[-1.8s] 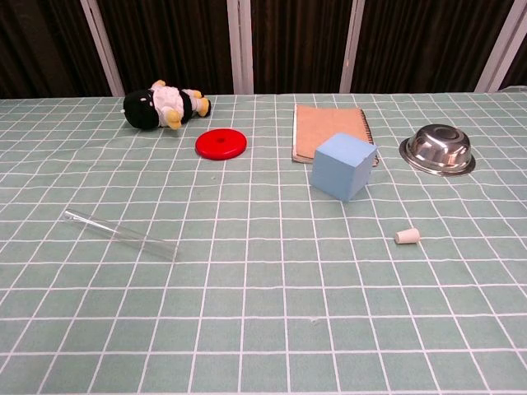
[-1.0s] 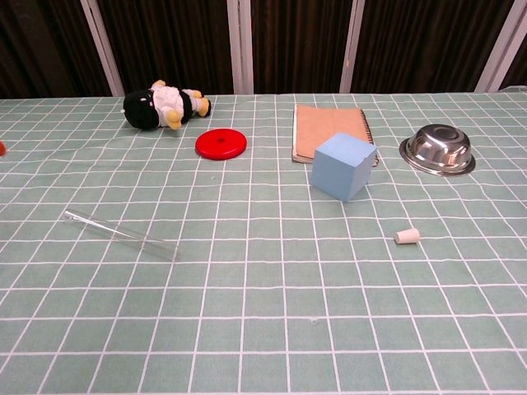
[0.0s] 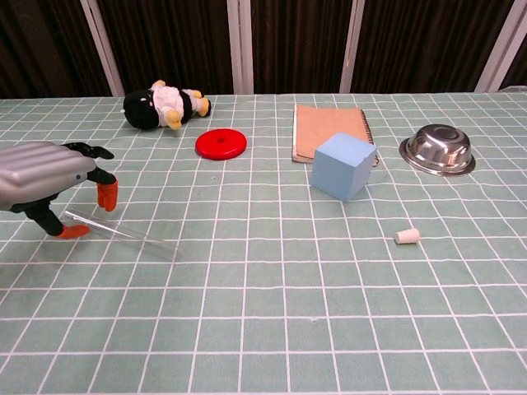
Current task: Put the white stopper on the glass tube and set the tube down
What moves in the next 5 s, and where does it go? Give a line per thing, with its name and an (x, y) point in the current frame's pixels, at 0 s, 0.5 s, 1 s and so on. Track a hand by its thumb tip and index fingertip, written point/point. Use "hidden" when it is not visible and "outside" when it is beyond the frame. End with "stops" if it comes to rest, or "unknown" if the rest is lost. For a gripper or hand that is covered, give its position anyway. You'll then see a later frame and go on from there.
clear glass tube: (122, 234) (123, 234) (125, 235) (135, 205) (146, 158) (147, 134) (136, 120) (123, 115) (118, 111) (115, 110) (111, 112)
left robot hand: (89, 229)/(109, 211) (100, 234)/(115, 220) (105, 236)/(117, 224) (117, 210)/(122, 197) (130, 169)/(128, 160) (132, 149)/(130, 142) (121, 136)/(118, 130) (108, 132)/(106, 125) (103, 127)/(101, 121) (100, 125)/(98, 119) (97, 127)/(94, 121)
right robot hand: outside outside outside outside outside (525, 181)/(511, 137) (457, 234)/(439, 202) (424, 242)/(410, 217) (415, 244)/(404, 221) (412, 246)/(403, 226) (409, 244)/(404, 229)

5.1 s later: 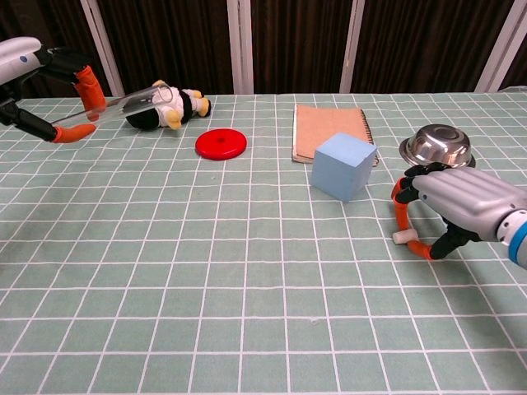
clear glass tube: (110, 112) (122, 119) (164, 131) (188, 137) (182, 139) (204, 143) (216, 142) (225, 147) (231, 149) (235, 149) (237, 150)
white stopper: (405, 236) (402, 184) (392, 112) (361, 77) (322, 93) (313, 89) (312, 94) (307, 96) (306, 98) (305, 101) (304, 104)
left robot hand: (95, 127)/(93, 121) (107, 136)/(105, 130) (150, 150)/(145, 146) (178, 156)/(169, 155) (174, 156)/(163, 156) (195, 160)/(184, 159) (207, 159)/(195, 157) (216, 165)/(203, 162) (222, 167)/(208, 164) (226, 168)/(212, 165) (228, 169)/(214, 166)
right robot hand: (408, 244)/(403, 230) (405, 192)/(401, 178) (395, 120)/(390, 105) (366, 84)/(358, 69) (327, 101)/(319, 86) (318, 97)/(311, 81) (317, 102)/(309, 87) (312, 104)/(304, 89) (310, 106)/(303, 91) (309, 109)/(302, 94) (309, 111)/(301, 96)

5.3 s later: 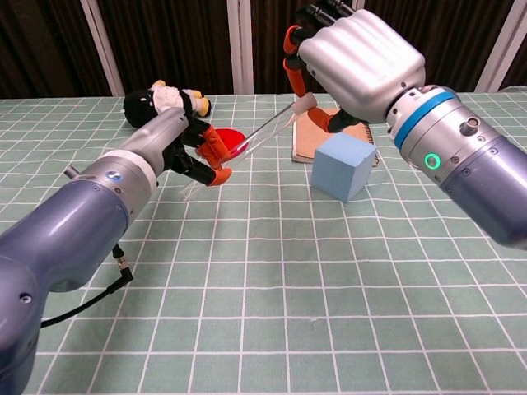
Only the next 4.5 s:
clear glass tube: (239, 151) (242, 151) (239, 149) (232, 155) (229, 171) (249, 195) (244, 203) (233, 211) (227, 220) (227, 220)
white stopper: (304, 104) (303, 107) (304, 128) (297, 163) (299, 183) (321, 214) (314, 223) (303, 222) (300, 219) (300, 219)
left robot hand: (231, 170)/(217, 168) (235, 170)/(221, 167) (230, 163)/(217, 161) (220, 162)/(208, 160) (216, 179)/(207, 176) (236, 201)/(229, 197) (231, 209)/(226, 204) (215, 215)/(212, 206) (187, 204)/(186, 178) (165, 179)/(166, 133)
right robot hand: (309, 111)/(301, 96) (308, 114)/(299, 100) (316, 120)/(279, 64) (334, 121)/(289, 47) (350, 117)/(307, 43) (364, 111)/(323, 35) (370, 114)/(331, 39) (370, 118)/(332, 43) (375, 114)/(340, 34) (385, 105)/(355, 19)

